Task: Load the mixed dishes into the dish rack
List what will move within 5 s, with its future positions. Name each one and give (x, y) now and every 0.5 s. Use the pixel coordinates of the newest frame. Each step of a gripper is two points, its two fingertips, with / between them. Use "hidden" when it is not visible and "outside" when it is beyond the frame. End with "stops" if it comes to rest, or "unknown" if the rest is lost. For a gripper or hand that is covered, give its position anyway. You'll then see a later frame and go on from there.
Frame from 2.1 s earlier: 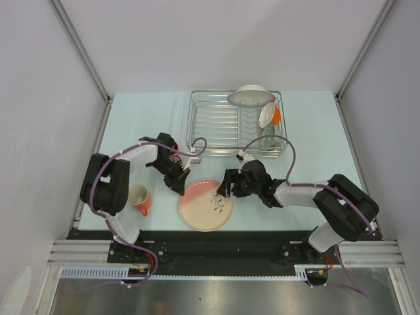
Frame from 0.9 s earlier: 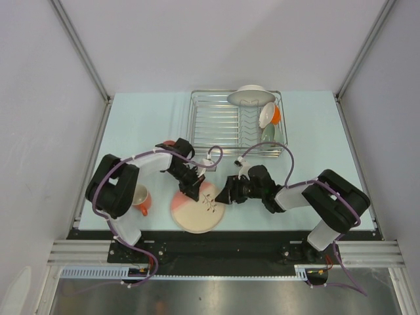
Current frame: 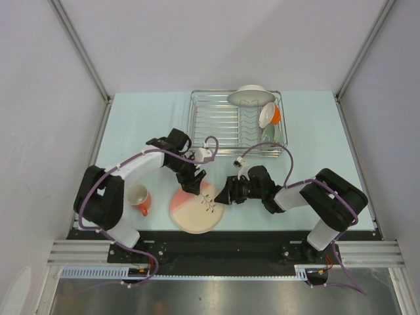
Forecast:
pink and cream plate: (197, 207) (197, 207) (197, 207) (198, 212) (201, 212) (204, 212) (206, 213) (223, 197) (229, 139) (237, 127) (246, 122)
robot's left gripper: (195, 182)/(199, 193) (175, 184)/(184, 197) (182, 185)/(189, 195) (188, 194)/(188, 194) (191, 183)/(191, 183) (198, 185)/(198, 185) (200, 184)/(201, 186) (187, 133)/(196, 146) (185, 133)/(193, 143) (186, 139)/(193, 148) (185, 140)/(193, 149)
robot's right gripper: (215, 201)/(223, 199) (217, 203)/(225, 201) (218, 203)/(226, 201) (218, 203)/(226, 202) (219, 203)/(226, 201) (214, 205)/(218, 203) (217, 210)/(218, 210) (230, 203)/(232, 202) (240, 140)/(242, 138) (240, 114)/(241, 110) (251, 115)/(251, 112)

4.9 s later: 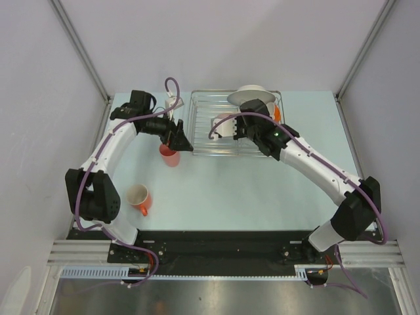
pink and cream plate: (243, 123) (252, 122) (252, 121) (251, 120) stops
robot's left gripper: (185, 140)/(193, 149) (185, 141)/(193, 150) (185, 141)/(193, 150) (185, 142)/(193, 151) (185, 142)/(193, 151) (185, 142)/(193, 151) (170, 136)/(181, 146) (153, 149)/(166, 155) (152, 145)/(167, 151) (164, 152)/(165, 153) (162, 156)/(162, 156)
robot's right gripper: (248, 116)/(248, 113) (260, 120)/(260, 117) (259, 121)/(259, 118) (254, 120)/(254, 117) (253, 121)/(254, 115) (254, 121)/(260, 99) (244, 118)/(257, 96) (223, 136)/(239, 122) (213, 142)/(226, 132) (193, 145)/(203, 135) (201, 137)/(213, 130)

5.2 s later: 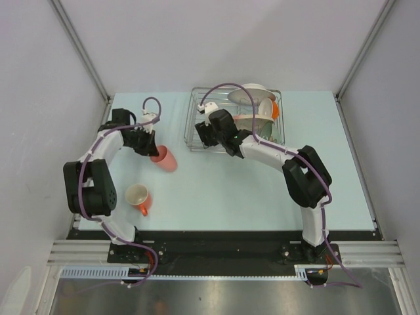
pink and cream plate: (248, 121) (249, 123) (247, 128) (245, 139) stops
pink cup: (163, 158) (160, 135) (164, 129) (173, 131) (186, 129) (187, 121) (191, 125) (199, 135) (201, 139) stops
wire dish rack: (234, 121) (235, 123) (233, 129) (228, 141) stops
white deep plate: (251, 94) (250, 96) (245, 101) (236, 110) stops
orange and white bowl: (268, 110) (267, 111) (263, 114) (254, 120) stops
green bowl: (268, 135) (269, 135) (268, 139) (266, 146) hidden (266, 146) hidden hidden hidden hidden hidden
robot's left gripper: (158, 154)/(158, 154) (154, 130)/(154, 130) (158, 125)/(158, 125) (167, 126)/(167, 126) (182, 125)/(182, 125) (186, 120)/(186, 120) (189, 124)/(189, 124) (196, 131)/(196, 131) (197, 134)/(197, 134) (196, 134)/(196, 134) (194, 130)/(196, 133)
robot's right gripper: (202, 140)/(214, 133) (202, 143)/(212, 138) (204, 157)/(212, 154) (199, 175)/(217, 166) (211, 152)/(221, 148) (208, 146)/(211, 145) (204, 142)/(203, 141) (203, 133)/(201, 131) (200, 133)/(199, 132) (200, 141)/(200, 140) (202, 139)/(202, 139)

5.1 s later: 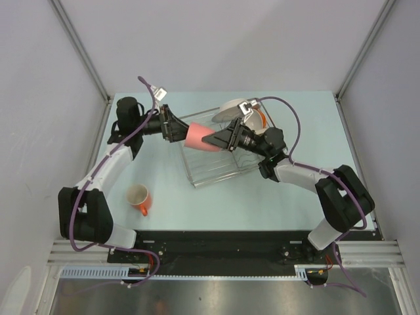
pink cup: (203, 137) (194, 110) (195, 134) (201, 135) (198, 139) stops
robot's left gripper: (193, 129)/(196, 133) (173, 134)/(185, 139) (161, 136)/(174, 142) (153, 149)/(166, 160) (153, 153)/(165, 164) (154, 153)/(166, 164) (154, 154)/(166, 165) (142, 159)/(157, 169) (124, 172)/(140, 183) (123, 182)/(139, 194) (132, 194)/(133, 194)
robot's right gripper: (203, 138)/(203, 138) (188, 114)/(202, 111) (197, 143)/(211, 134) (199, 146)/(211, 137) (194, 145)/(206, 136) (188, 147)/(205, 135) (192, 152)/(208, 138) (194, 144)/(213, 129) (210, 153)/(232, 140) (216, 164)/(237, 151) (219, 164)/(242, 154)

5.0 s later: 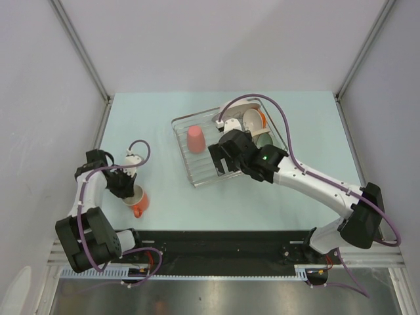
orange mug: (136, 199) (164, 168) (193, 138) (205, 136) (208, 136) (209, 138) (209, 139) (211, 142) (218, 143) (200, 148) (205, 153)
robot's left gripper: (132, 194)/(133, 194) (153, 164)/(153, 165) (193, 129)/(193, 129) (208, 130)/(208, 130) (211, 130)/(211, 131) (213, 132)/(213, 132) (213, 133)/(213, 133) (211, 139)/(211, 140) (198, 138)/(206, 144) (174, 135)/(186, 140) (158, 137)/(173, 142)
robot's right gripper: (219, 164)/(242, 154) (217, 162)/(238, 156) (223, 149)/(233, 148) (222, 141)/(225, 140) (217, 140)/(218, 140) (216, 134)/(212, 137) (214, 137)/(212, 139) (214, 139)/(213, 144) (223, 138)/(225, 146) (199, 144)/(213, 142) (196, 153)/(212, 143)

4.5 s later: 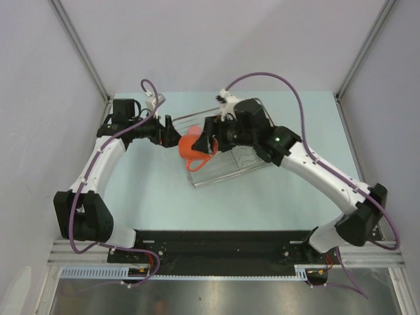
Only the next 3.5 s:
orange mug: (198, 149) (206, 154) (206, 158) (206, 158) (204, 158) stops
robot's left gripper: (173, 135)/(185, 141) (156, 138)/(171, 143) (155, 146)/(170, 149) (154, 145)/(168, 149) (155, 144)/(168, 149) (155, 146)/(169, 150) (154, 144)/(168, 148) (158, 147)/(172, 154)
robot's right gripper: (195, 146)/(209, 142) (198, 154)/(214, 144) (200, 160)/(214, 149) (199, 160)/(213, 150) (193, 161)/(210, 148) (193, 161)/(210, 148) (204, 148)/(225, 134) (238, 149)/(263, 140)

